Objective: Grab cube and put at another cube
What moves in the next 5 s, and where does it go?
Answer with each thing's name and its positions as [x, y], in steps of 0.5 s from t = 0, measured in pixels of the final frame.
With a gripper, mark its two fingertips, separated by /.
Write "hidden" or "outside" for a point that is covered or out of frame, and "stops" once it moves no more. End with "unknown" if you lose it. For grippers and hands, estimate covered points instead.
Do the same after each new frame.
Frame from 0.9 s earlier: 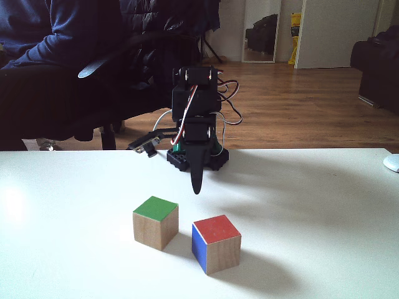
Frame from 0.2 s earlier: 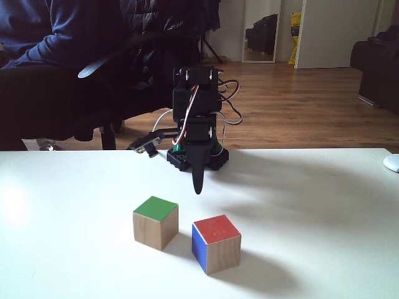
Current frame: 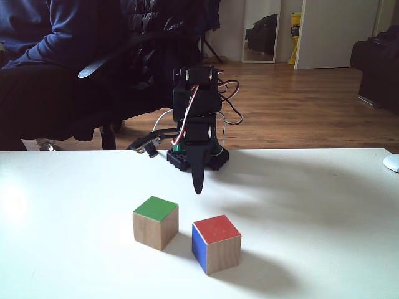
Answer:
green-topped wooden cube: [156, 223] [156, 223] [156, 223] [156, 223] [156, 223] [159, 218] [167, 207] [174, 195] [189, 188] [214, 188] [216, 199]
gripper: [204, 192]/[204, 192] [202, 174]/[201, 171] [184, 176]/[167, 181] [177, 191]/[149, 206] [179, 206]/[151, 229] [178, 214]/[152, 235] [172, 224]/[153, 236] [185, 196]/[167, 201] [225, 175]/[213, 180] [242, 179]/[231, 187] [241, 190]/[229, 199]

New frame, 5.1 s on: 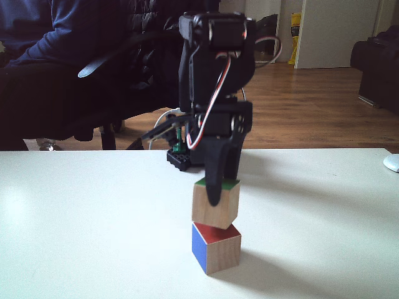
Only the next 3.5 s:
green-topped wooden cube: [216, 202] [214, 206] [214, 212] stops
gripper: [239, 194]/[227, 205] [238, 197]/[225, 208] [238, 199]/[224, 212] [238, 196]/[219, 214] [242, 119]/[231, 108] [206, 170]/[199, 151] [204, 191]/[204, 191] [204, 191]/[204, 191]

